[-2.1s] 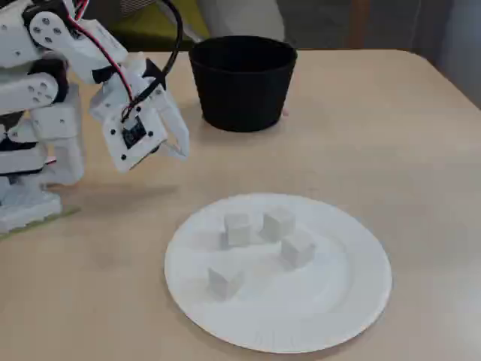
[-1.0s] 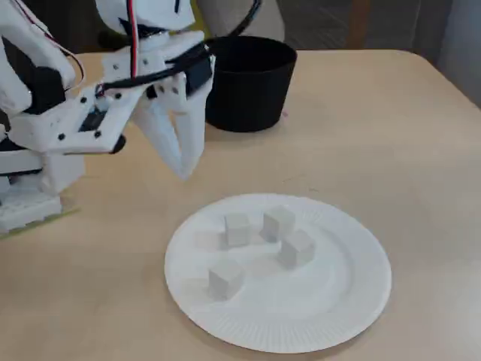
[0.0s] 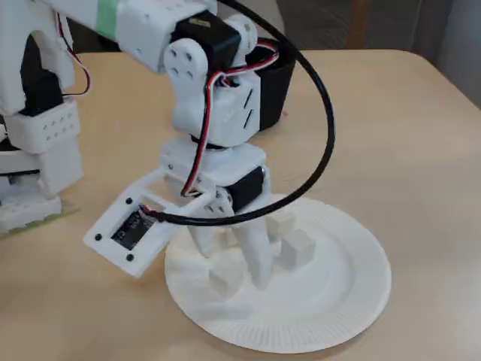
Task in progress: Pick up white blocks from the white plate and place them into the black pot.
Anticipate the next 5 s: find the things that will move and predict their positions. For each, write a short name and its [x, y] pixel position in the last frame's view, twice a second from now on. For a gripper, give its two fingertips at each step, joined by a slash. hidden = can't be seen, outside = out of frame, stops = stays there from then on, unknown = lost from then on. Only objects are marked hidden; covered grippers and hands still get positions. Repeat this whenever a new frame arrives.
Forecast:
white block: [226, 278] [283, 239] [317, 215] hidden hidden hidden hidden hidden hidden hidden hidden
gripper: [206, 256]/[255, 285] [229, 280]/[244, 289] [378, 120]/[394, 106] outside [241, 18]/[246, 5] [235, 45]/[248, 12] [253, 84]/[253, 84] [238, 164]/[238, 164] [281, 204]/[283, 203] [281, 244]/[318, 223] [291, 263]/[318, 249]

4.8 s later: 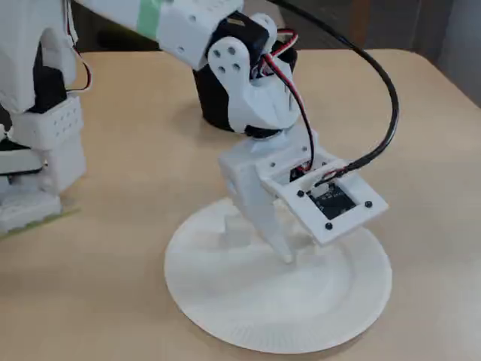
white block: [298, 248] [306, 247] [307, 241] hidden hidden hidden [297, 213] [292, 212] hidden hidden [338, 52]
white block: [279, 223] [279, 223] [279, 223] [279, 223] hidden hidden [279, 223] [279, 223] [292, 223] [318, 220] [318, 220]
gripper: [292, 256]/[331, 235] [291, 260]/[300, 255] [285, 259]/[329, 238] [289, 243]/[296, 241] [275, 251]/[343, 239] [265, 215]/[327, 212] [257, 217]/[323, 217] [254, 222]/[302, 225] [260, 228]/[280, 229] [323, 203]/[343, 199] [341, 53]/[354, 40]

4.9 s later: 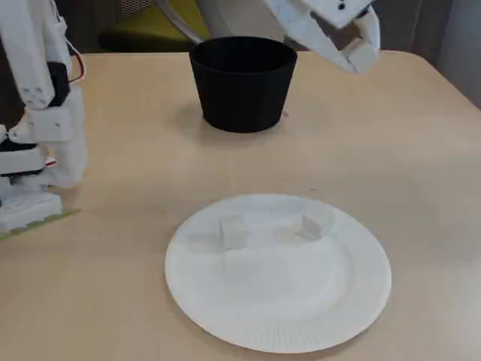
white block: [360, 56] [249, 38] hidden hidden hidden hidden hidden hidden hidden hidden hidden
white block: [318, 220] [318, 220] [318, 220] [318, 220] [318, 220] [318, 220] [318, 220] [315, 219] [422, 151] [357, 70] [260, 20]
gripper: [357, 76]/[373, 63] [250, 50]/[257, 40] [249, 54]/[273, 23] [297, 91]/[298, 91] [297, 177]/[310, 182] [290, 191]/[340, 215] [294, 209]/[341, 232] [305, 222]/[328, 234] [383, 208]/[400, 208] outside [258, 36]/[267, 26]

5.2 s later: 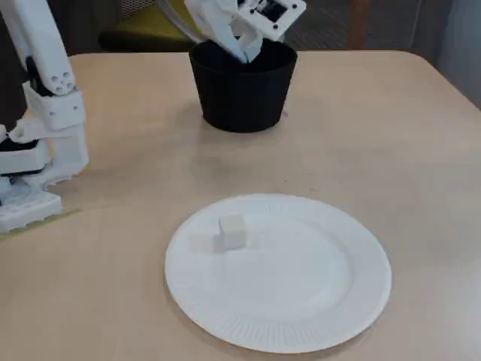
gripper: [249, 58]/[258, 49] [253, 59]/[274, 33] [269, 109]/[269, 109] [233, 153]/[233, 153] [178, 184]/[209, 183] [177, 218]/[234, 215] [202, 219]/[261, 211] [212, 230]/[265, 223] [223, 241]/[241, 240] [341, 54]/[356, 36] outside

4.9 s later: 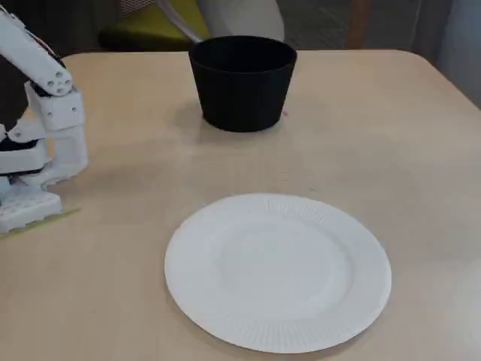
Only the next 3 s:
white block: hidden [247, 32] [253, 80] stops
gripper: outside [245, 42]/[251, 31] [240, 50]/[259, 14] outside [217, 123]/[217, 123] [207, 165]/[208, 165] [208, 164]/[208, 164]

